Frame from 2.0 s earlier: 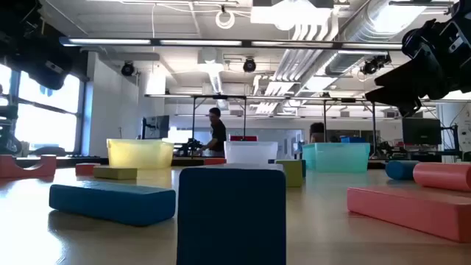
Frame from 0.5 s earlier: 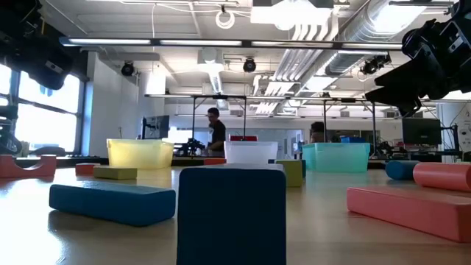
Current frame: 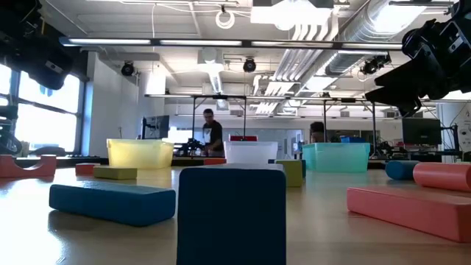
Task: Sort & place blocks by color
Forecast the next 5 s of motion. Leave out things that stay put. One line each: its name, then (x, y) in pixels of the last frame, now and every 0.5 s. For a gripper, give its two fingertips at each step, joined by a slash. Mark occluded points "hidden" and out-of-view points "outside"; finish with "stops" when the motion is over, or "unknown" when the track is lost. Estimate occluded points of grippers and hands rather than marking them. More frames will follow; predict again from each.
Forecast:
robot's left gripper: (47, 43)/(15, 22) (48, 43)/(15, 22) (48, 43)/(15, 22) (48, 43)/(15, 22) (48, 43)/(15, 22) (48, 43)/(15, 22) (51, 42)/(20, 21) (56, 33)/(27, 11) (76, 35)/(56, 15) (81, 22)/outside (88, 26)/(73, 5)
robot's right gripper: (374, 85)/(366, 98) (374, 85)/(366, 98) (374, 85)/(366, 98) (374, 85)/(366, 98) (374, 85)/(366, 98) (362, 43)/(357, 63) outside/(361, 20) (342, 2)/(345, 18) (312, 52)/(320, 66) (282, 59)/(288, 74) (273, 59)/(280, 69)

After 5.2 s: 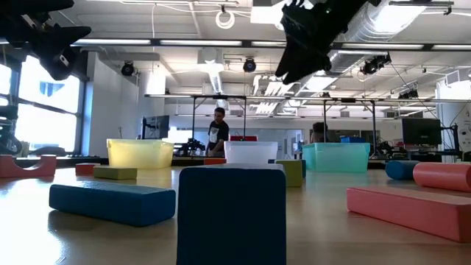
small blue block: (287, 169) (287, 169) (287, 169) (288, 168) (287, 157) (287, 129) (293, 111) hidden hidden hidden hidden
robot's left gripper: (88, 27)/(73, 5) (88, 27)/(73, 5) (88, 28)/(73, 6) (88, 28)/(73, 6) (95, 36)/(85, 16) (95, 12)/outside (103, 18)/(99, 3) (114, 35)/(115, 23) (124, 81)/(128, 73) (108, 120)/(118, 112) (79, 132)/(92, 124)
robot's right gripper: (276, 79)/(283, 86) (275, 119)/(286, 126) (278, 149)/(292, 152) (283, 170)/(297, 170) (287, 171)/(294, 172) (281, 125)/(287, 127) (301, 118)/(307, 118) (322, 127)/(328, 126) (329, 141)/(335, 141) (328, 144)/(340, 142) (329, 143)/(340, 141)

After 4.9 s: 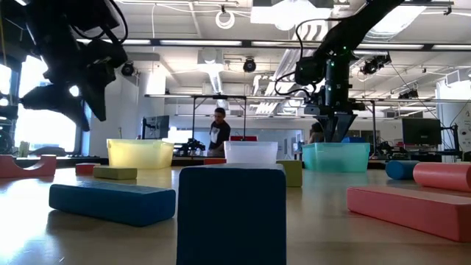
red arch block: (27, 167) (27, 167) (27, 167) (27, 167) (27, 167) (27, 167) (27, 167) (28, 166) (47, 166) stops
robot's left gripper: (88, 130)/(100, 122) (55, 104)/(68, 100) (38, 123)/(49, 122) (51, 131)/(63, 129) (25, 150)/(41, 151) (21, 163)/(36, 170) (25, 171)/(33, 177) (34, 172)/(35, 174) (71, 146)/(72, 146) (68, 142)/(71, 142) (56, 150)/(61, 150)
robot's right gripper: (329, 143)/(340, 141) (327, 143)/(338, 141) (327, 143)/(337, 141) (326, 143)/(336, 141) (325, 142)/(336, 141) (324, 142)/(335, 142) (323, 142)/(335, 143) (317, 131)/(328, 132) (308, 110)/(320, 114) stops

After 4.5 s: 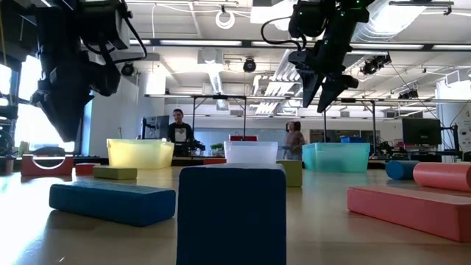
red arch block: (47, 166) (47, 166) (47, 166) (45, 165) (59, 154) (99, 129) (132, 121) (143, 134) (152, 144) hidden hidden
robot's left gripper: (68, 142)/(71, 142) (56, 150)/(61, 150) (60, 173)/(65, 176) (61, 177)/(62, 178) (78, 157)/(79, 157) (122, 123)/(124, 121) (148, 109)/(151, 108) (152, 123)/(156, 123) (151, 125)/(158, 126) (165, 100)/(172, 97) (169, 87)/(174, 82)
robot's right gripper: (305, 108)/(318, 113) (306, 108)/(318, 113) (306, 108)/(318, 113) (306, 108)/(318, 113) (302, 104)/(315, 110) (281, 87)/(296, 98) (273, 78)/(289, 90) (274, 78)/(289, 90) (274, 78)/(289, 90) (275, 71)/(293, 86) (276, 75)/(301, 92)

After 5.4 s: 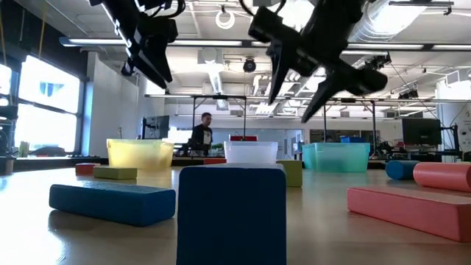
yellow block: (288, 174) (288, 174) (294, 172) (264, 134) (244, 105) (248, 124) hidden hidden hidden hidden hidden
robot's left gripper: (166, 88)/(170, 83) (166, 87)/(169, 82) (166, 87)/(169, 82) (164, 88)/(169, 82) (163, 88)/(170, 82) (162, 89)/(171, 81) (163, 88)/(171, 80) (166, 73)/(171, 59) (153, 49)/(144, 31) (144, 58)/(122, 40) (142, 131)/(105, 127)
robot's right gripper: (271, 108)/(300, 124) (271, 158)/(303, 170) (278, 175)/(293, 180) (247, 136)/(257, 143) (232, 100)/(237, 104) (244, 128)/(249, 129) (247, 138)/(256, 141) (248, 107)/(258, 113) (246, 59)/(256, 73) (241, 48)/(253, 64) (248, 57)/(263, 71)

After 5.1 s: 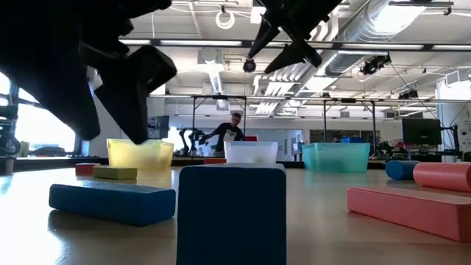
long flat blue block: (113, 202) (113, 202) (119, 202) (163, 162) (207, 121) (244, 85) (252, 70) (258, 75) (287, 101) (319, 121) (331, 146)
robot's left gripper: (140, 146)/(99, 146) (118, 203)/(59, 220) (117, 206)/(103, 210) (186, 158)/(182, 160) (225, 108)/(224, 109) (240, 87)/(242, 87) (247, 72)/(249, 72) (243, 69)/(249, 70) (238, 70)/(246, 72) (234, 72)/(242, 75) (230, 77)/(237, 81)
robot's right gripper: (250, 58)/(264, 72) (256, 64)/(271, 77) (256, 64)/(272, 78) (255, 64)/(269, 81) (256, 59)/(267, 78) (251, 55)/(260, 75) (252, 60)/(260, 75) (254, 67)/(256, 70) (289, 101)/(291, 102) (314, 122)/(316, 122) (331, 140)/(333, 140)

